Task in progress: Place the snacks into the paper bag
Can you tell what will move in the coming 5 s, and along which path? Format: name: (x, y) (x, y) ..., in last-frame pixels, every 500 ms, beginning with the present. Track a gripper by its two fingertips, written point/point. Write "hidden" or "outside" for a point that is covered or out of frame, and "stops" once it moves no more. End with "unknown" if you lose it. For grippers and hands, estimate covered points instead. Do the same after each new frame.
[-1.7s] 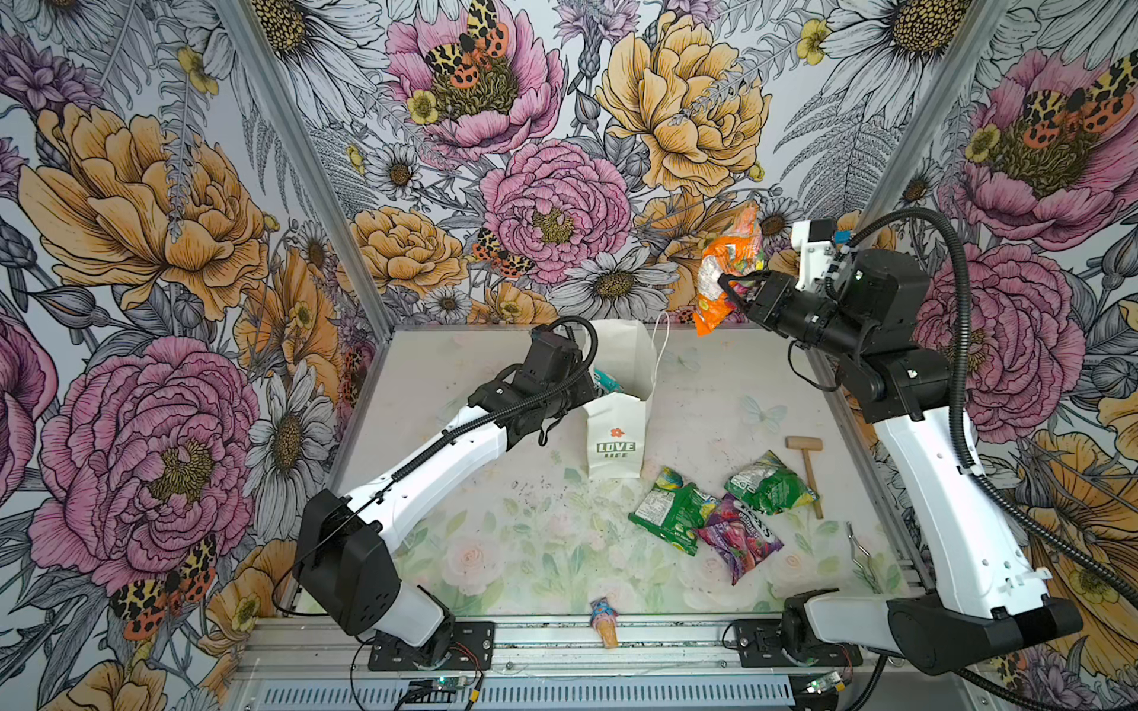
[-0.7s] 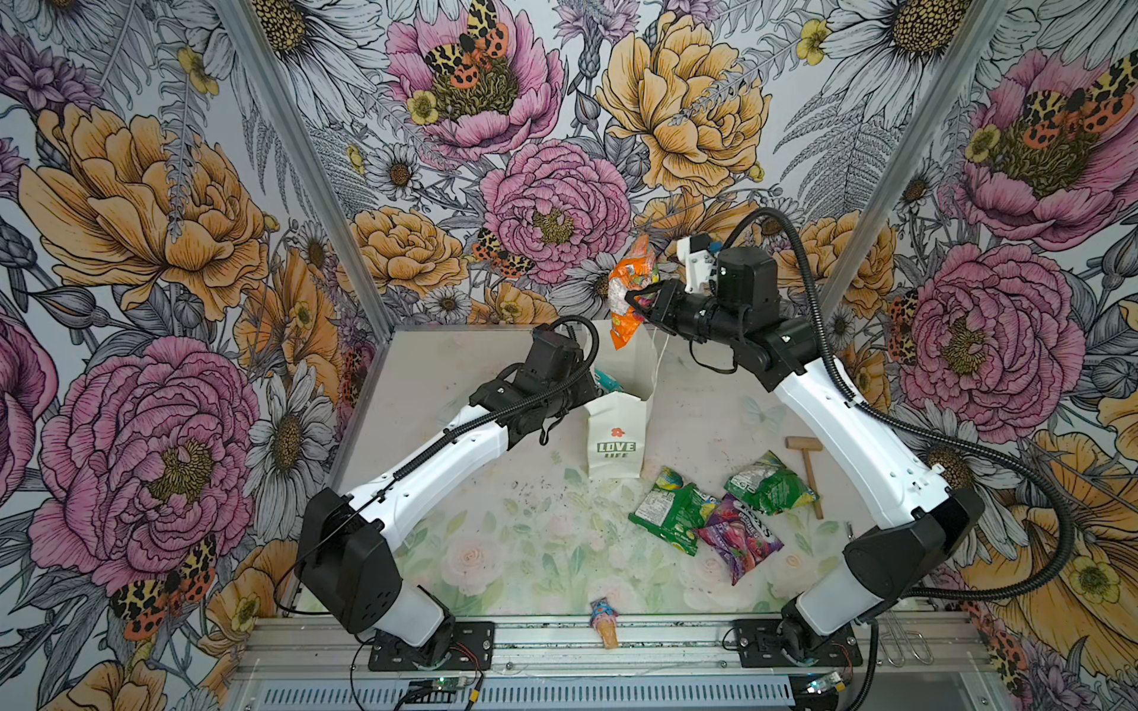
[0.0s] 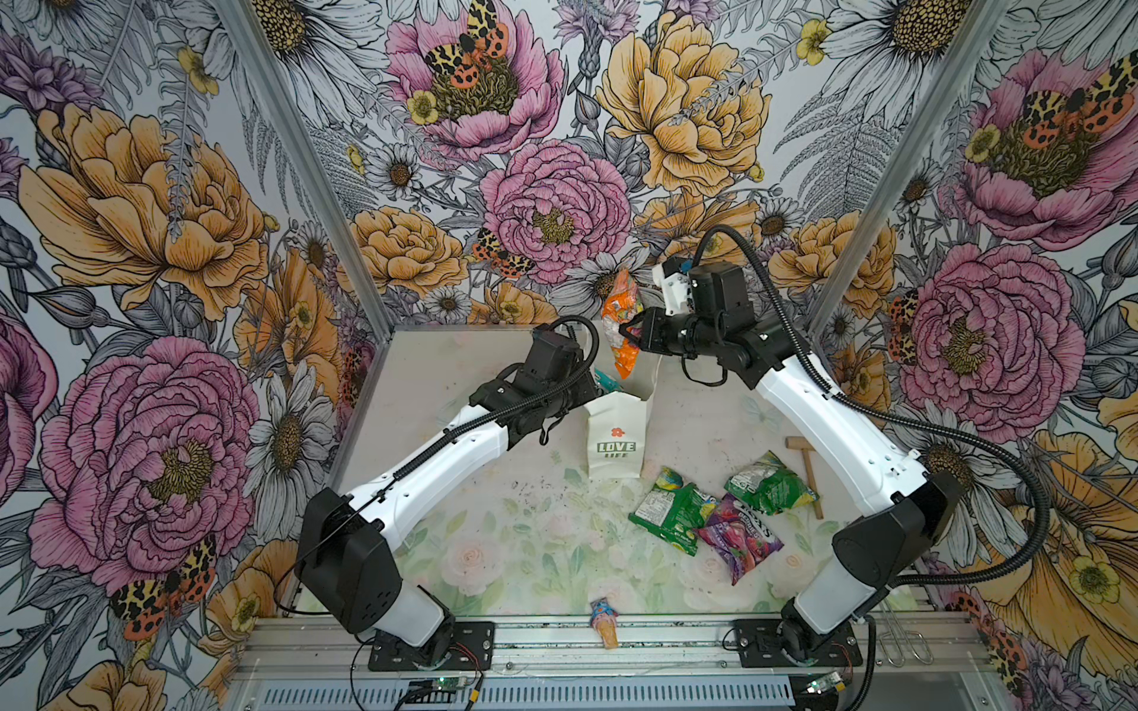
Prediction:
orange snack packet: (621, 322) (621, 330) (619, 343) (616, 360) (614, 370) (615, 370) (615, 379) (616, 391) stops
robot's right gripper: (621, 329)/(629, 330) (622, 337)/(630, 338) (621, 352)/(629, 351) (617, 369)/(625, 368) (616, 376)/(624, 376) (616, 377)/(624, 377) (616, 376)/(628, 376) (616, 374)/(631, 374) (626, 372)/(644, 371) (650, 377)/(672, 372) (682, 437)/(709, 435)

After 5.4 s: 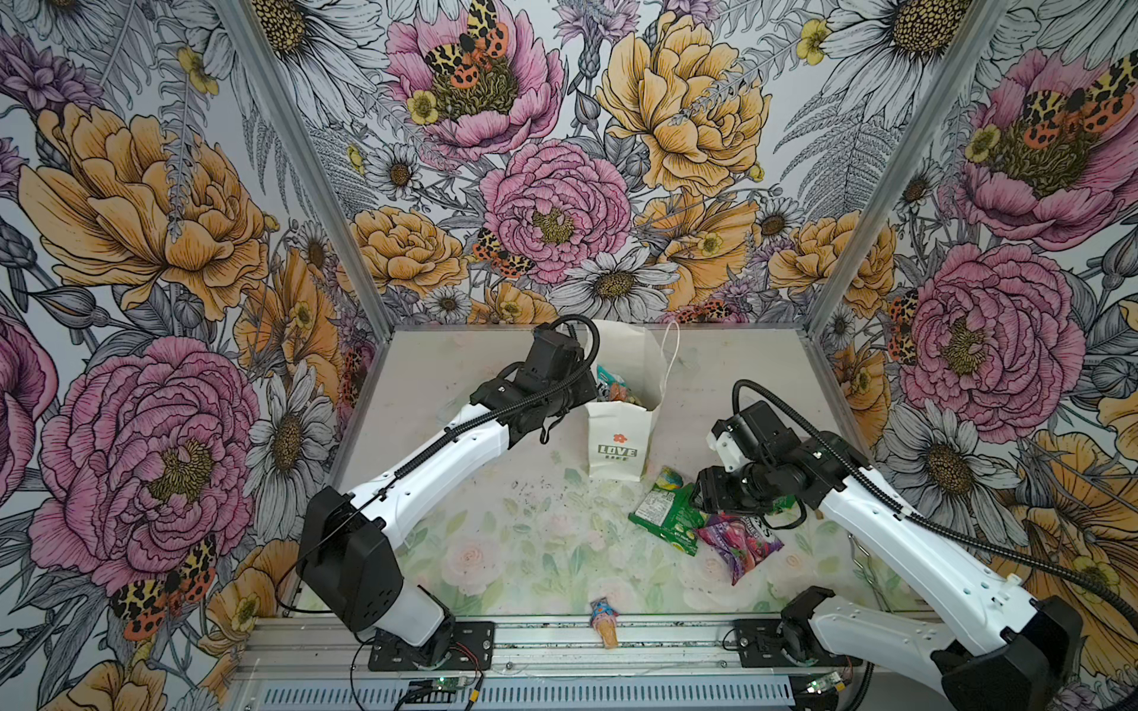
purple snack packet: (738, 537) (738, 537) (738, 537) (736, 529) (736, 517) (736, 512) (736, 512) (739, 507) (742, 499) stops
green snack packet: (672, 510) (672, 510) (672, 510) (672, 509) (671, 505) (670, 503) (670, 503) (672, 491) (674, 471) (675, 463) (676, 457)
robot's right gripper: (690, 503)/(718, 505) (697, 529)/(725, 535) (714, 550)/(746, 561) (710, 531)/(740, 542) (696, 464)/(724, 472) (694, 468)/(719, 478) (672, 525)/(697, 533) (659, 528)/(684, 537) (666, 493)/(692, 503) (666, 455)/(691, 464) (710, 470)/(747, 486)

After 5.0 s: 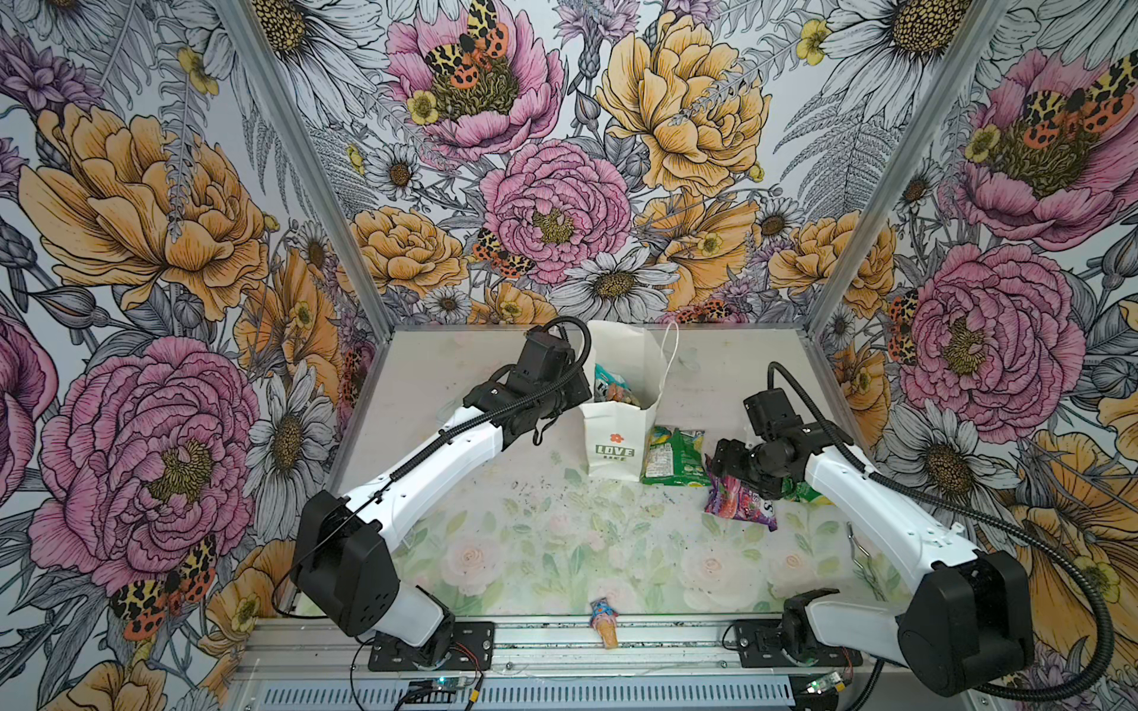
purple snack packet: (742, 494) (742, 492) (740, 491) (740, 491) (740, 492) (738, 489) (730, 476) (724, 428) (709, 341) (663, 299) (632, 310)
robot's right gripper: (710, 470)/(747, 486) (720, 492)/(766, 508) (714, 488)/(761, 504) (710, 491)/(758, 505) (709, 496)/(755, 509) (720, 498)/(744, 504) (717, 492)/(728, 496) (712, 427)/(720, 430) (702, 352)/(708, 353) (652, 296)/(657, 298) (619, 315)/(624, 316)

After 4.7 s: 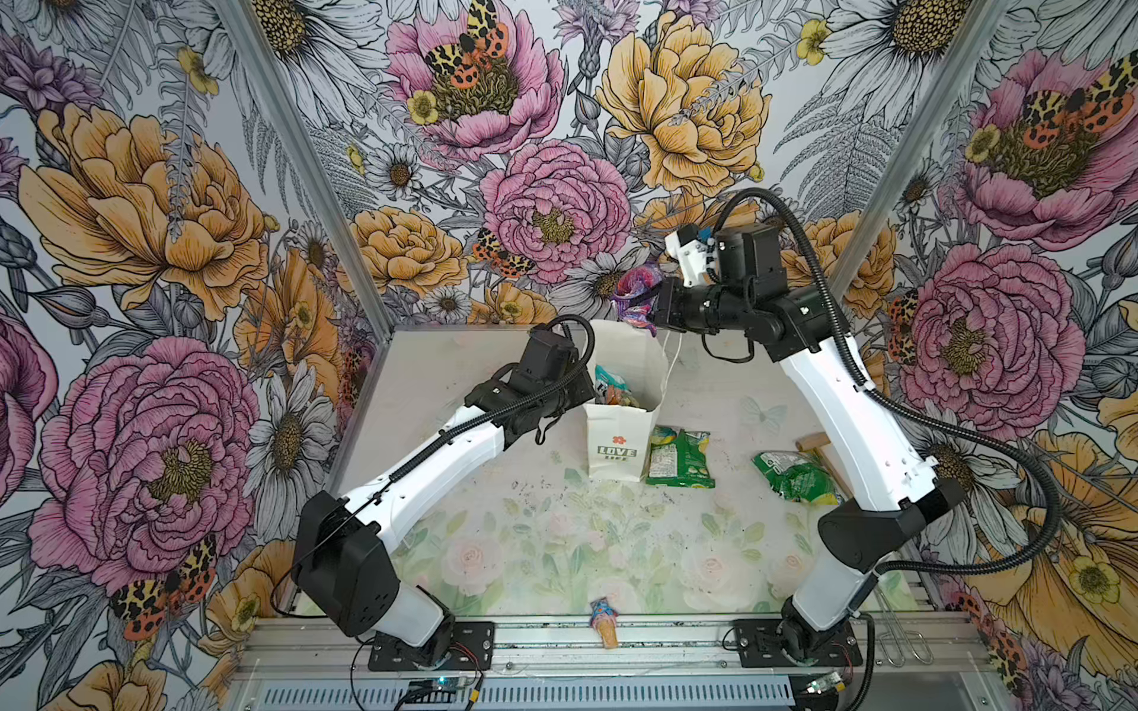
purple snack packet: (638, 297) (628, 319) (623, 338) (626, 354) (628, 371) (633, 391) stops
robot's right gripper: (631, 306)/(636, 307) (618, 322)/(623, 323) (621, 350)/(627, 351) (622, 361)/(630, 362) (620, 357)/(633, 359) (617, 358)/(634, 360) (618, 343)/(643, 346) (674, 352)/(701, 356) (737, 392)/(773, 402) (755, 428)/(803, 450) (786, 458)/(827, 495)

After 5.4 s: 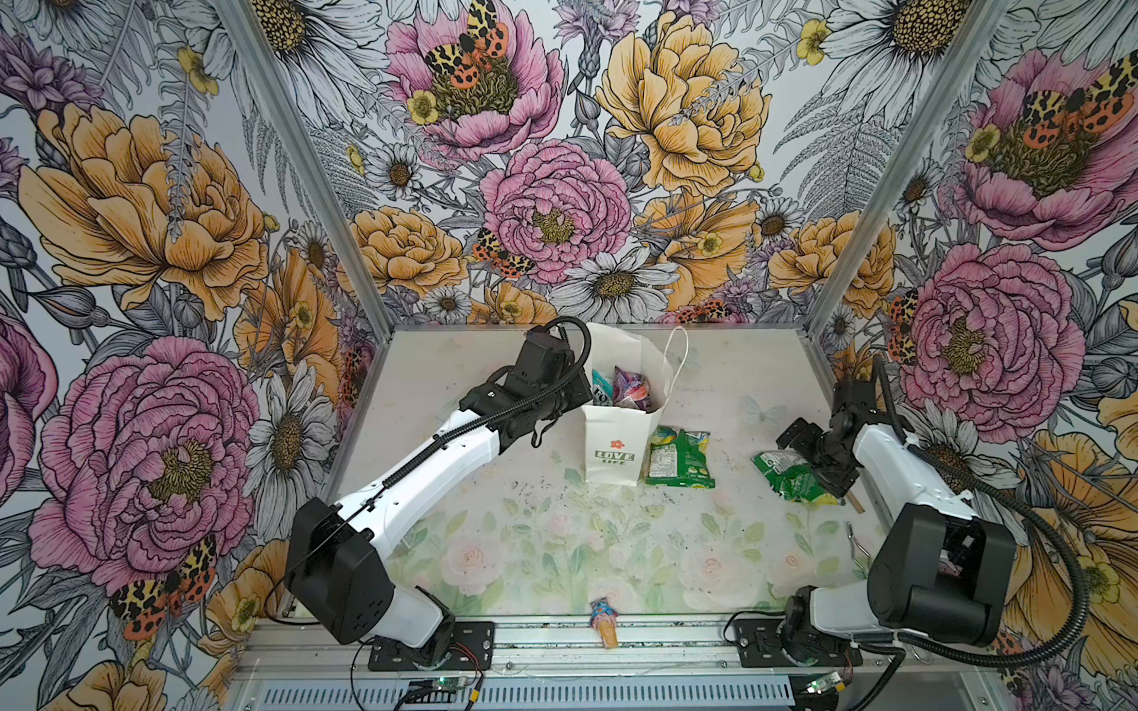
green and yellow snack packet: (797, 478) (789, 475) (772, 472) (753, 467) (749, 462) (746, 429) (745, 366) (714, 297) (634, 320) (629, 353) (625, 370)
robot's right gripper: (783, 448)/(821, 483) (777, 455)/(814, 487) (749, 450)/(787, 475) (733, 447)/(769, 469) (740, 452)/(759, 463) (740, 439)/(749, 446) (748, 356)/(755, 361) (711, 279)/(715, 282) (634, 315)/(640, 317) (630, 349)/(637, 349) (631, 368)/(639, 366)

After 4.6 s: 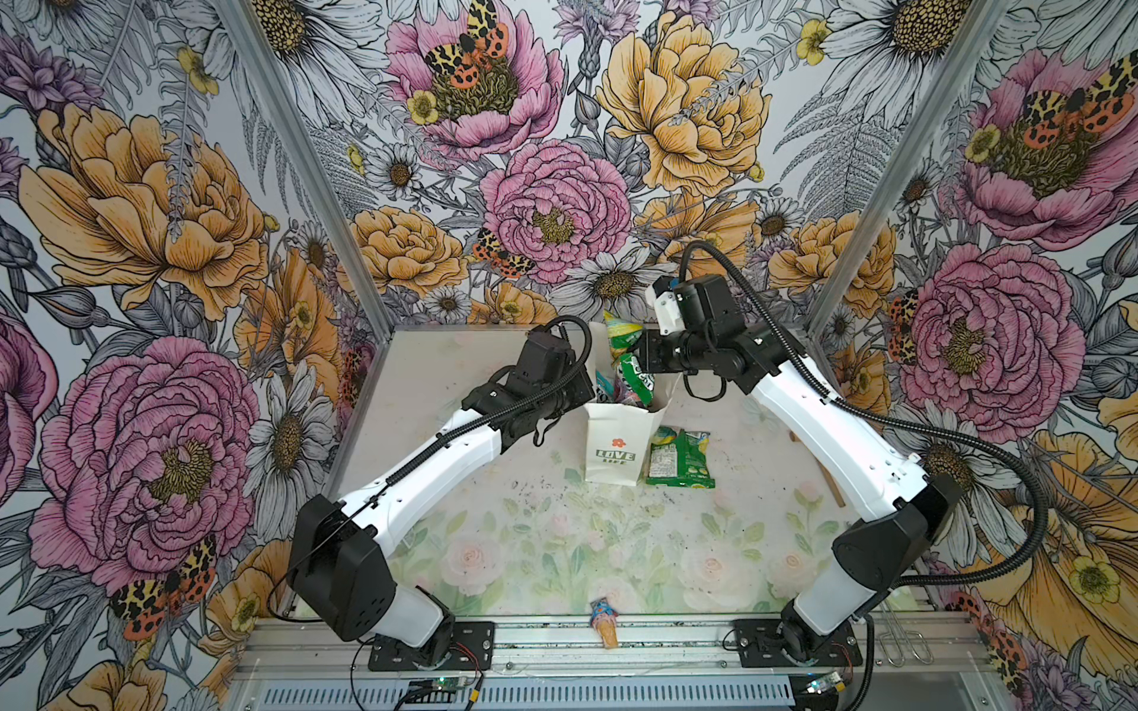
green and yellow snack packet: (628, 359) (624, 371) (621, 384) (617, 389) stops
robot's right gripper: (629, 353)/(637, 353) (632, 369)/(640, 367) (628, 384)/(636, 381) (623, 390)/(633, 385) (622, 397)/(636, 390) (619, 403)/(636, 395) (609, 411)/(631, 400) (607, 407)/(637, 393) (645, 386)/(684, 372) (705, 382)/(759, 379) (714, 396)/(761, 408)

